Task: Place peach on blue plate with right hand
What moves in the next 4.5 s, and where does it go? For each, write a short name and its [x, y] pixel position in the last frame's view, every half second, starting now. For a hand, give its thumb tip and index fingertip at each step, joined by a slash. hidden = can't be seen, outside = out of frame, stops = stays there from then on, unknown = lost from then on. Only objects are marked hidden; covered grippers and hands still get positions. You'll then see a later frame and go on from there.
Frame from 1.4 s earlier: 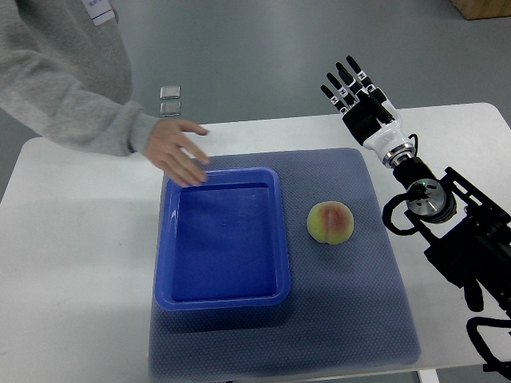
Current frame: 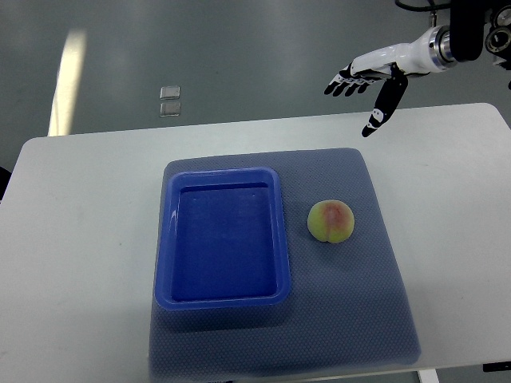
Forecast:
yellow-red peach: [331, 222] [331, 222] [331, 222] [331, 222] [331, 221] [336, 196] [329, 111] [234, 169] [220, 226] [215, 231]
right hand (black-and-white robot): [364, 135]/[325, 93] [370, 187]/[331, 151] [352, 218]/[316, 179] [341, 234]/[307, 194] [332, 240]/[303, 201] [330, 211]/[309, 187] [323, 128]/[297, 101] [227, 186]/[205, 162] [212, 243]/[193, 221] [228, 195]/[197, 147]

